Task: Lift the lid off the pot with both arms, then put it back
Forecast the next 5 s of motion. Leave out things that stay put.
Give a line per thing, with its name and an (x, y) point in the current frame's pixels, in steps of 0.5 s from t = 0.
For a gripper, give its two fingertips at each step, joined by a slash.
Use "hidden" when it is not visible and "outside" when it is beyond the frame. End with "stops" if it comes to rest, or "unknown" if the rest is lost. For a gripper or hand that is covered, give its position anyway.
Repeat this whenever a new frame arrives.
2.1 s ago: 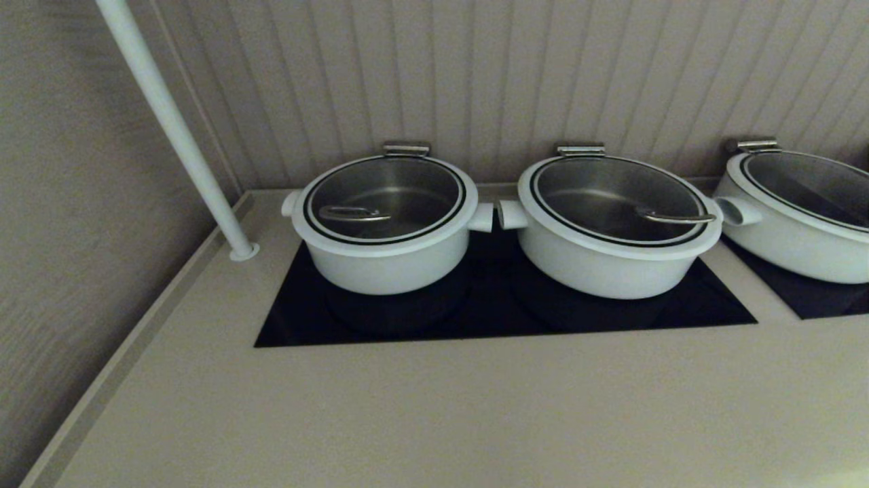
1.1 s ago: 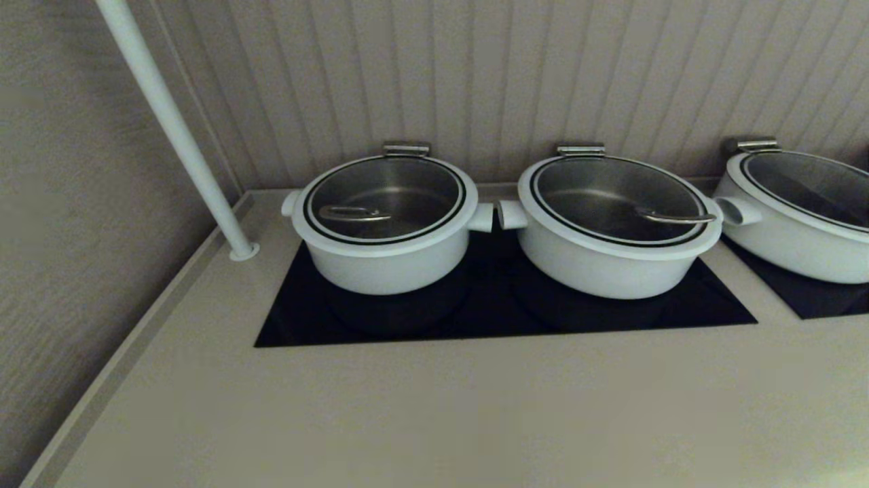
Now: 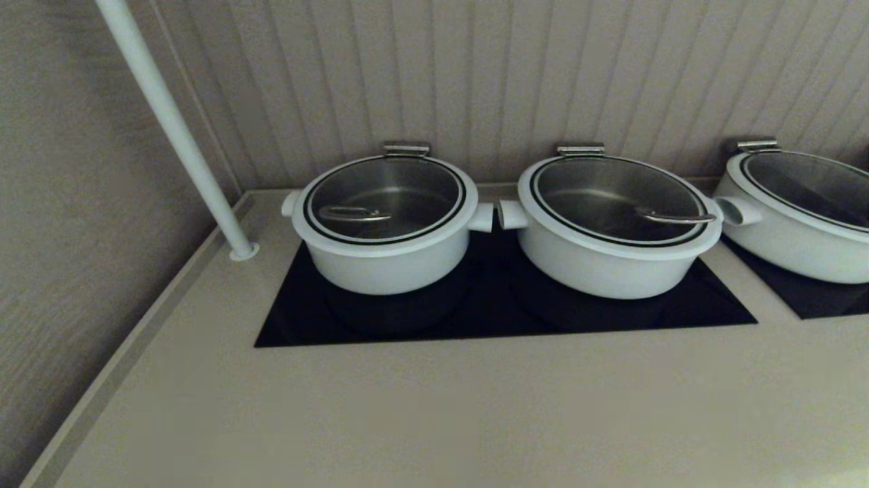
robot's left gripper: outside outside outside outside (78, 366)/(80, 370) (215, 297)/(216, 300) (284, 293)/(285, 295) (358, 286)/(359, 288) (377, 278)/(378, 279) (388, 282)/(390, 284) (390, 262)/(392, 263)

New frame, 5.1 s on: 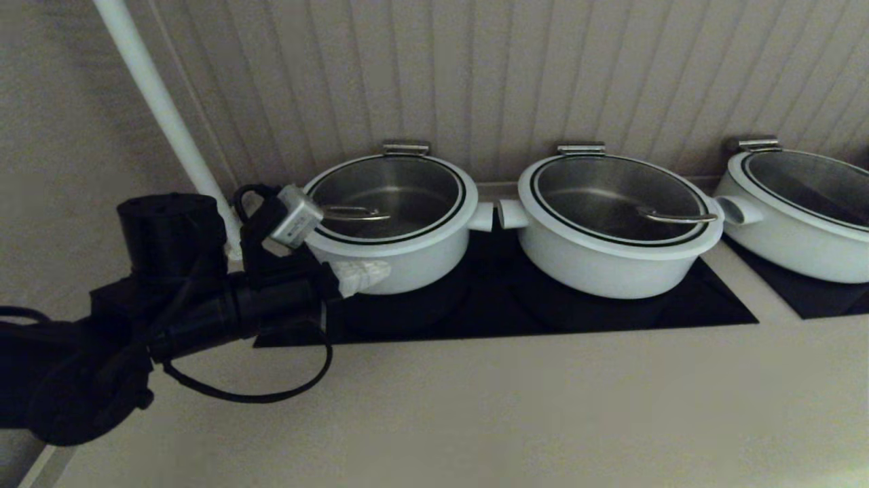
glass pot lid with white rim: (386, 201) (386, 201) (386, 201) (386, 201) (386, 201) (386, 201) (386, 201) (386, 200) (385, 196) (384, 189) (384, 182)
robot's left gripper: (391, 260)/(392, 261) (391, 252)/(392, 253) (384, 245)/(385, 246) (378, 231)/(379, 232) (377, 214)/(378, 215) (375, 221)/(377, 222) (379, 223)/(381, 224) (357, 214)/(359, 215) (355, 195)/(356, 196) (354, 179)/(356, 180) (352, 161)/(353, 162)

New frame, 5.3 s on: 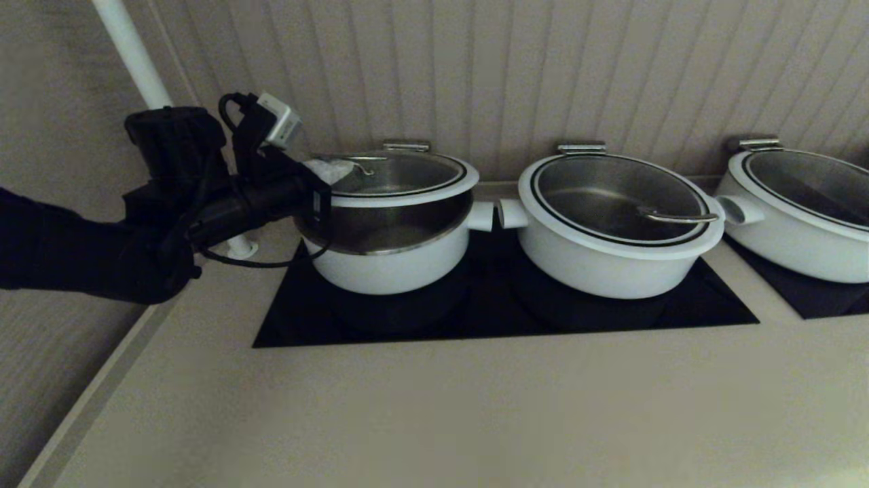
robot's right gripper: outside outside outside outside (738, 323)/(740, 321) (634, 341)/(635, 338) (570, 286)/(571, 284) (515, 253)/(517, 251) (465, 252)/(467, 250) (446, 230)/(447, 229) (437, 220)/(439, 218)

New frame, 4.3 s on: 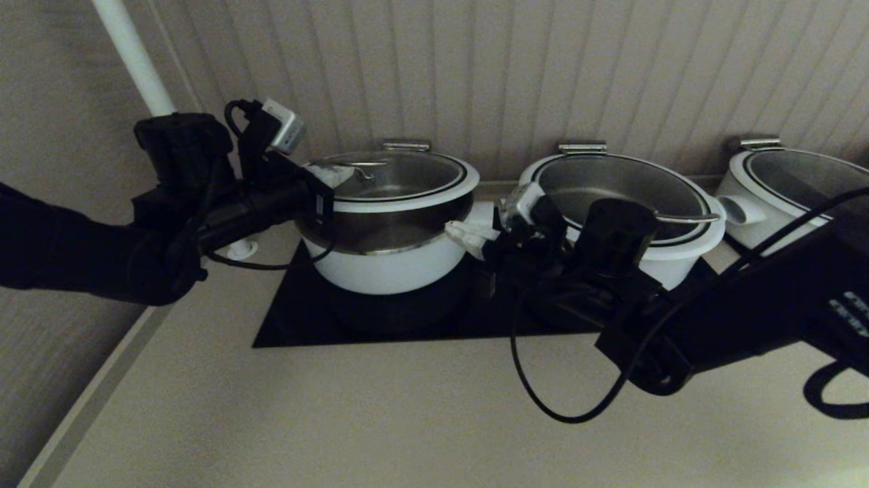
robot's left gripper: (350, 159)/(352, 160) (351, 154)/(352, 155) (349, 152)/(351, 153) (349, 151)/(350, 152) (347, 149)/(349, 150) (343, 163)/(344, 164) (328, 172)/(330, 173) (307, 178)/(309, 179) (296, 206)/(298, 207) (294, 231)/(296, 232) (309, 236)/(311, 237)
robot's right gripper: (449, 234)/(451, 232) (439, 231)/(441, 229) (433, 214)/(434, 213) (427, 213)/(428, 212) (423, 202)/(424, 201) (426, 195)/(428, 193) (432, 193)/(433, 191) (439, 188)/(441, 187) (442, 183)/(444, 182) stops

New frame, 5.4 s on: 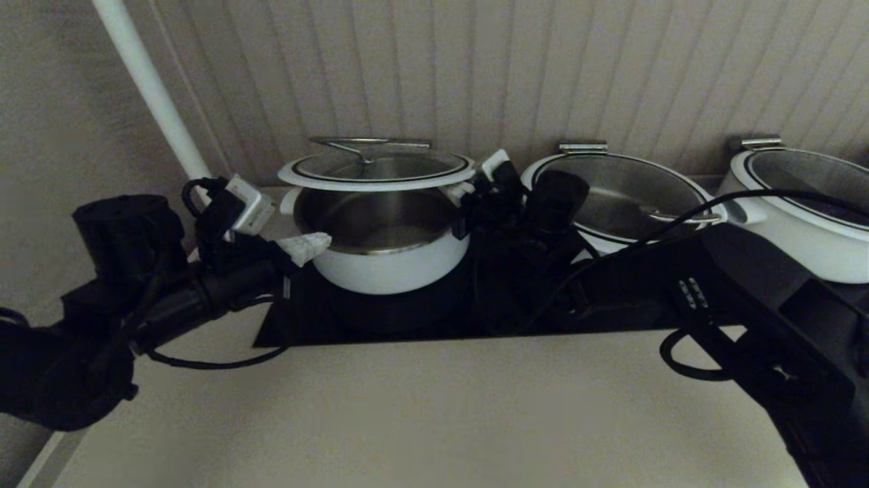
robot's left gripper: (328, 230)/(330, 231) (337, 212)/(339, 213) (340, 198)/(342, 199) (342, 193)/(343, 194) (343, 172)/(345, 173) stops
robot's right gripper: (442, 179)/(444, 177) (442, 178)/(444, 176) (442, 175)/(444, 174) (440, 173)/(442, 172) (432, 177)/(434, 175) (435, 201)/(436, 199) (458, 212)/(459, 210) (525, 234)/(527, 232) (642, 256)/(645, 254) (792, 310)/(796, 309) (867, 416)/outside

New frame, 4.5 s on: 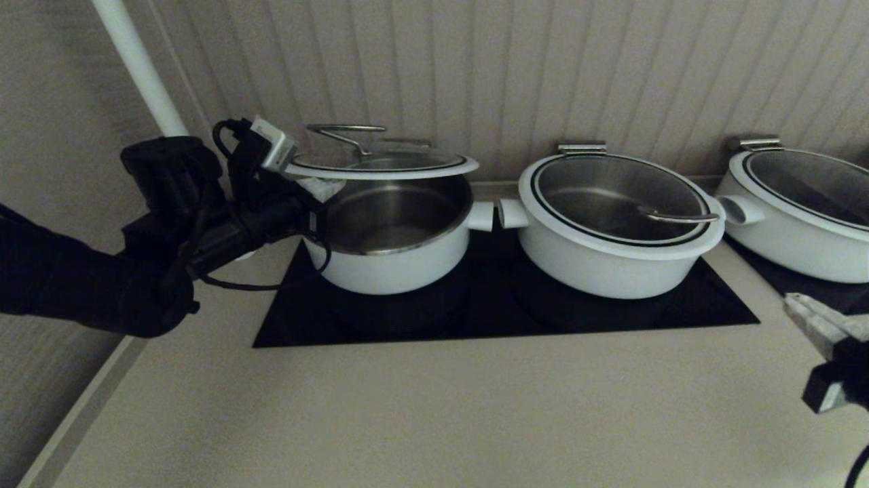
glass pot lid with white rim: (379, 161) (379, 161) (379, 161) (379, 161) (379, 161) (378, 154) (377, 147) (376, 141) (375, 136) (375, 128) (375, 120)
robot's left gripper: (342, 169)/(344, 170) (343, 169)/(344, 170) (343, 169)/(345, 170) (343, 169)/(345, 170) (343, 168)/(344, 170) (342, 161)/(344, 162) (340, 146)/(341, 147) (338, 137)/(340, 139) (338, 124)/(340, 125) (337, 111)/(339, 112) (339, 96)/(340, 97)
robot's right gripper: (781, 306)/(785, 305) (865, 406)/outside outside outside stops

